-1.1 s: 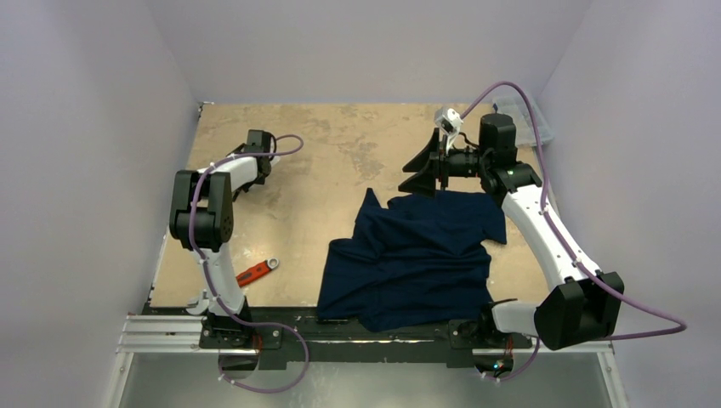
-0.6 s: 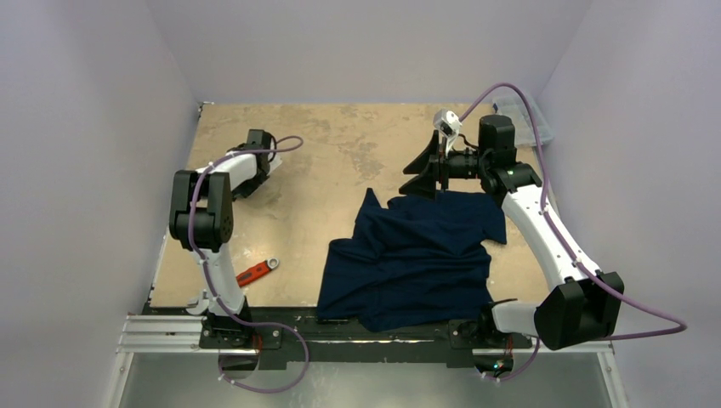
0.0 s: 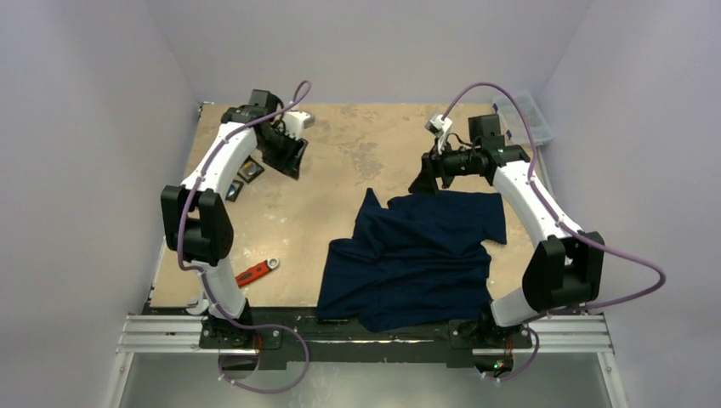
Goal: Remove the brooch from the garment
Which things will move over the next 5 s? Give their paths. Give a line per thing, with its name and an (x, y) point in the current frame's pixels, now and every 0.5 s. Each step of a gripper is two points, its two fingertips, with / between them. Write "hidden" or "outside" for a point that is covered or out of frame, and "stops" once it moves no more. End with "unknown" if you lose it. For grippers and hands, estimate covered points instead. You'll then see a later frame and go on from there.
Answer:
navy blue T-shirt: (411, 260) (411, 260) (411, 259) (409, 253) (405, 245) (404, 248) (404, 250) (404, 250) (404, 250) (404, 250) (401, 243)
robot's left gripper: (288, 172)/(299, 178) (351, 209)/(362, 213) (358, 212)/(365, 215) (322, 193)/(324, 193) (290, 191)/(291, 191) (288, 220)/(289, 221) (321, 162)/(331, 170) (351, 188)/(360, 195) (351, 178)/(360, 183) (351, 193)/(353, 194) (334, 169)/(335, 170)
robot's right gripper: (409, 189)/(417, 176) (440, 205)/(451, 197) (450, 223)/(461, 216) (453, 211)/(465, 205) (464, 194)/(478, 189) (471, 213)/(482, 207) (465, 196)/(477, 187) (458, 191)/(473, 184) (457, 193)/(470, 186) (460, 192)/(465, 188) (463, 177)/(463, 177)

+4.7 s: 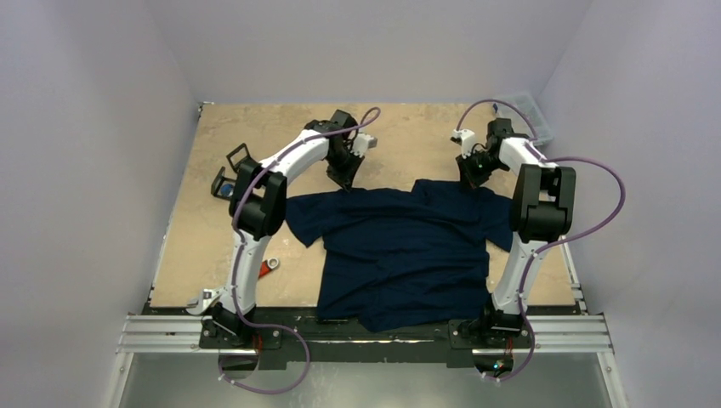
navy blue T-shirt: (404, 250) (398, 236) (397, 236) (397, 236) (395, 231) (394, 225) (394, 223) (394, 223) (395, 219) (396, 215) (397, 210)
robot's left gripper: (349, 190)/(350, 191) (325, 160)/(327, 160) (321, 163)/(332, 167) (302, 142)/(327, 145) (300, 171)/(326, 168) (298, 173)/(325, 167) (307, 173)/(333, 165) (300, 193)/(328, 184) (292, 178)/(322, 174) (295, 170)/(314, 193) (284, 147)/(299, 173)
robot's right gripper: (461, 189)/(461, 189) (465, 168)/(465, 168) (444, 165)/(451, 161) (386, 173)/(389, 170) (387, 163)/(390, 162) (388, 139)/(405, 130) (412, 140)/(426, 135) (437, 177)/(449, 174) (446, 159)/(458, 154) (446, 155)/(458, 150) (447, 151)/(459, 145)

